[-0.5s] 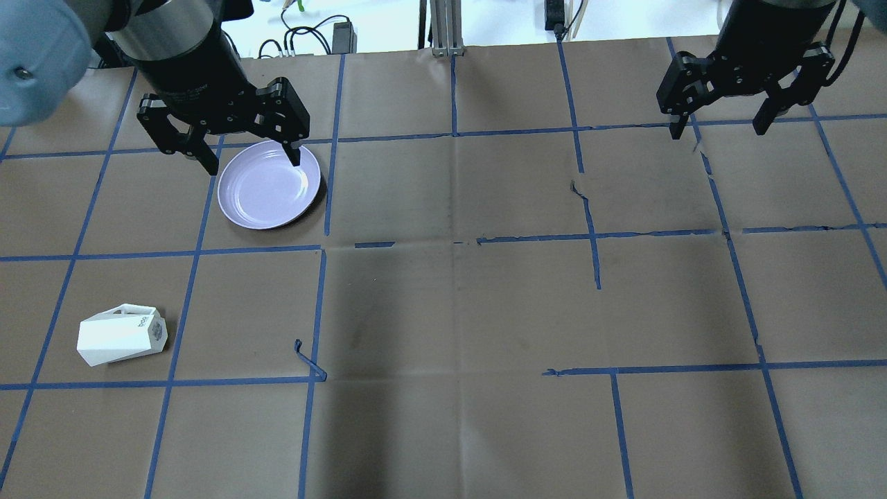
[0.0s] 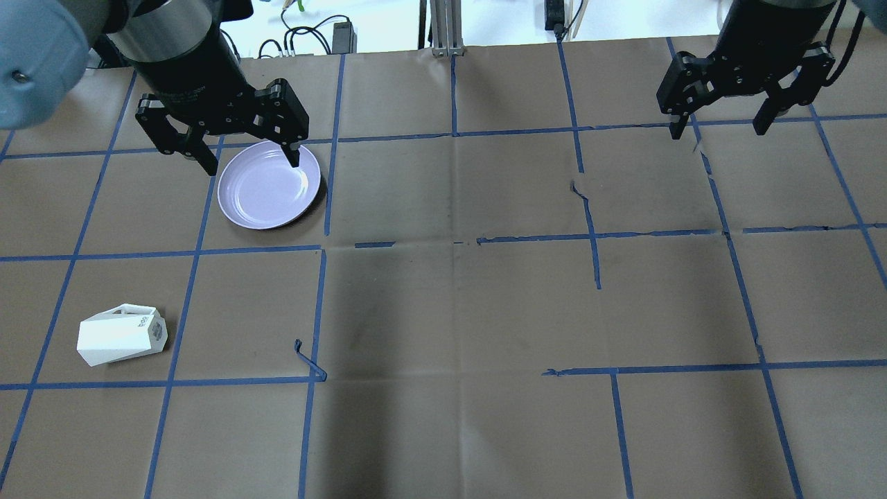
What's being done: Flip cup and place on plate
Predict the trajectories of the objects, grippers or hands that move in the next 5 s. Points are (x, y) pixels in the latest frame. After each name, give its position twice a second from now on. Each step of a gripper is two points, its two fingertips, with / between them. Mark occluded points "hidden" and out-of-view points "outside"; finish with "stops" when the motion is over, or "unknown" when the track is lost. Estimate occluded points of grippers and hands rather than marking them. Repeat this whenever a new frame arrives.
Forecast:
robot's left gripper: (219, 171)/(294, 163) (180, 169)/(255, 163) (65, 200)/(140, 192) outside outside (22, 303)/(23, 295) (69, 325)/(51, 321) (99, 334)/(73, 327) (110, 325)/(77, 314) (110, 321)/(85, 311) (99, 315)/(98, 314)

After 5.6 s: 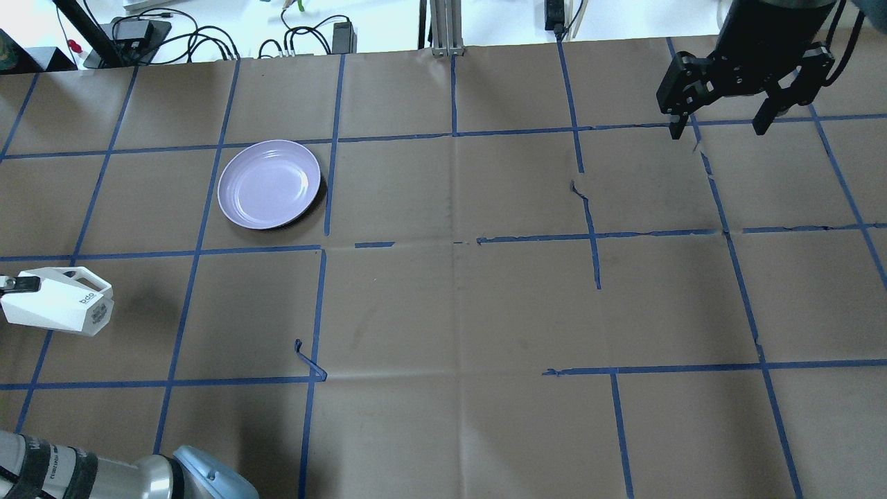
white faceted cup: (58, 301) (54, 259) (82, 210) (181, 143) (238, 133) (260, 158) (263, 174) stops
robot's left gripper: (41, 283)/(40, 282) (42, 219)/(43, 218) (128, 147)/(129, 146) (222, 103)/(225, 103) (270, 117)/(272, 117) (282, 153)/(284, 154) (281, 162)/(283, 162) (268, 153)/(292, 158) (226, 136)/(277, 146) (195, 141)/(257, 147) (220, 153)/(291, 152)

